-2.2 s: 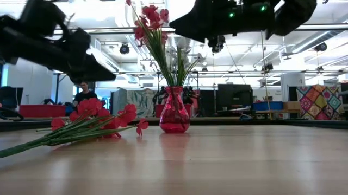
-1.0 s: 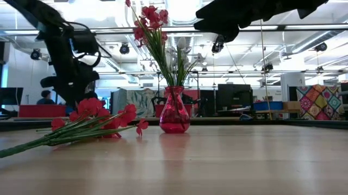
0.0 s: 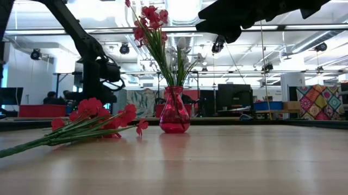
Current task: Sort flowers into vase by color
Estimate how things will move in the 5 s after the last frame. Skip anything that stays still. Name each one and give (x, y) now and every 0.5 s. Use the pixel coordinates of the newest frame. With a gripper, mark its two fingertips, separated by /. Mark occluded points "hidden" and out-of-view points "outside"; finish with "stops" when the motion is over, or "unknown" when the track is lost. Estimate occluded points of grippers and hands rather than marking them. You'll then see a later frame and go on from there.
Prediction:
red tulip: (84, 128) (86, 122) (89, 90) (92, 58) (95, 26) (108, 22) (121, 19) (127, 11) (132, 5) (166, 0) (181, 4)
robot's left gripper: (86, 121)/(91, 121) (94, 124)/(94, 124) (106, 85)/(106, 85) (99, 41)/(99, 41) (96, 4)/(96, 4) outside outside outside outside outside outside
robot's right gripper: (199, 17)/(196, 27) (201, 13)/(197, 25) (202, 27)/(199, 34) (199, 23)/(198, 31) (185, 12)/(185, 22) (151, 1)/(153, 11) outside/(135, 5) outside outside outside (178, 2)/(178, 3)

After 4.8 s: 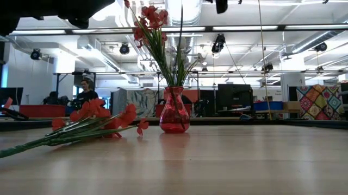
bunch of red flowers: (84, 127) (84, 127) (84, 127) (84, 127) (84, 127) (84, 127) (84, 127) (103, 131) (116, 75) (129, 19) (152, 8)
red tulip: (182, 0) (179, 11) (173, 51) (172, 55) stops
robot's left gripper: outside outside (112, 2)/outside (114, 32)/(110, 30) (77, 79)/(76, 77) (49, 127)/(55, 115) (57, 143)/(65, 136) (65, 141)/(65, 140) (50, 89)/(50, 88) (111, 38)/(111, 38) (148, 16)/(148, 16)
robot's right gripper: outside (175, 11)/(176, 12) (172, 31)/(175, 35) (177, 27)/(183, 34) (184, 28)/(189, 34) (186, 30)/(191, 36) (187, 26)/(191, 33) (187, 26)/(191, 33) (198, 21)/(200, 28) (219, 51)/(218, 55) (194, 22)/(193, 32)

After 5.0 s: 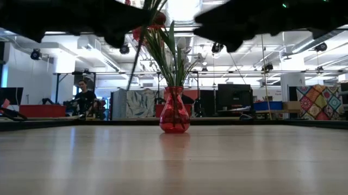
bunch of red flowers: (152, 8) (166, 4) (169, 1) (181, 1) (182, 13) (181, 22) (181, 30) (181, 47) (181, 52) stops
robot's left gripper: (148, 16)/(148, 16) (168, 10)/(168, 10) (170, 5)/(170, 4) (162, 26)/(161, 21) (143, 27)/(140, 21) (138, 28)/(135, 22) stops
robot's right gripper: (194, 22)/(193, 32) outside outside outside (175, 14)/(175, 14) (175, 21)/(175, 21) (176, 27)/(178, 29) (178, 35)/(183, 40) (180, 41)/(188, 47) (181, 38)/(191, 43) (192, 30)/(199, 35)

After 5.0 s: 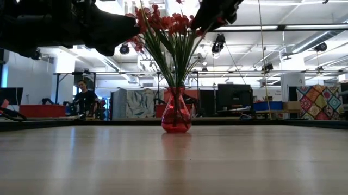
red tulip: hidden hidden hidden hidden hidden hidden hidden (338, 90) (239, 31) (196, 13) (179, 4)
robot's left gripper: (138, 29)/(134, 23) (138, 29)/(134, 23) (138, 27)/(134, 21) (138, 29)/(134, 22) (138, 31)/(134, 24) (138, 31)/(134, 25) (138, 32)/(134, 25) (127, 32)/(124, 27) (107, 31)/(107, 30) (107, 34)/(107, 34) (107, 34)/(107, 34)
robot's right gripper: (192, 30)/(199, 35) (223, 19)/(226, 26) (308, 55)/(315, 55) outside outside outside outside outside (233, 29)/(233, 29) outside outside

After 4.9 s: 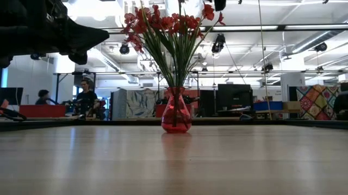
red glass vase: (176, 112) (176, 112) (174, 111) (173, 111) (197, 113) (221, 115) (238, 116) (255, 117) (274, 117) (284, 116) (283, 116)
bunch of red flowers: (183, 53) (183, 53) (174, 55) (158, 64) (151, 86) (143, 108) (157, 113) (176, 114) (190, 114) (197, 115) (196, 115)
bunch of red flowers: (155, 51) (155, 51) (147, 54) (131, 66) (128, 90) (126, 114) (139, 120) (156, 121) (171, 121) (181, 122) (180, 122)
red tulip: (169, 57) (169, 57) (159, 63) (140, 81) (148, 96) (156, 112) (172, 116) (189, 117) (205, 118) (214, 119) (214, 119)
red tulip: (180, 3) (176, 9) (167, 21) (165, 29) (171, 38) (177, 47) (183, 61) (192, 76) (204, 92) (214, 109) (213, 110)
robot's right gripper: outside outside (164, 9)/(164, 9) (164, 22)/(165, 22) (170, 27)/(170, 27) (173, 39)/(173, 39) (180, 58)/(180, 58) (187, 76)/(187, 76) (203, 92)/(203, 92) (217, 100)/(217, 98) (276, 98)/(268, 95)

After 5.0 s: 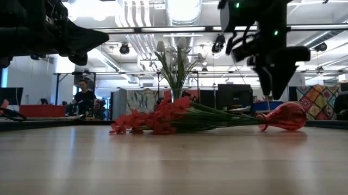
red glass vase: (283, 116) (283, 116) (281, 117) (248, 114) (232, 115) (226, 114) (206, 108) (192, 99) (179, 91) (167, 109) (166, 111)
bunch of red flowers: (196, 115) (196, 115) (194, 115) (162, 115) (142, 113) (135, 112) (114, 94) (122, 64) (129, 35) (127, 50) (128, 52)
bunch of red flowers: (180, 122) (180, 122) (178, 122) (145, 120) (124, 119) (116, 118) (101, 96) (109, 64) (117, 33) (117, 45) (119, 48)
red tulip: (214, 119) (214, 119) (212, 119) (178, 117) (159, 116) (152, 115) (133, 107) (128, 77) (122, 48) (121, 62) (124, 64)
red tulip: (213, 110) (213, 110) (211, 110) (178, 106) (158, 104) (151, 102) (136, 87) (136, 60) (136, 34) (136, 51) (138, 54)
robot's left gripper: (107, 36)/(107, 36) (107, 38)/(107, 38) (107, 38)/(107, 38) (107, 38)/(107, 38) (108, 39)/(108, 39) (124, 71)/(124, 71) (129, 80)/(129, 80) (117, 25)/(116, 25) (110, 12)/(110, 12) (112, 25)/(112, 25) (117, 39)/(117, 39)
robot's right gripper: (276, 98)/(268, 95) (276, 121)/(266, 116) (270, 132)/(264, 130) (229, 116)/(227, 116) (212, 115)/(211, 116) (205, 112)/(205, 113) (186, 100)/(186, 103) (170, 89)/(171, 92) (164, 73)/(166, 76) (156, 90)/(158, 93) (155, 93)/(157, 98)

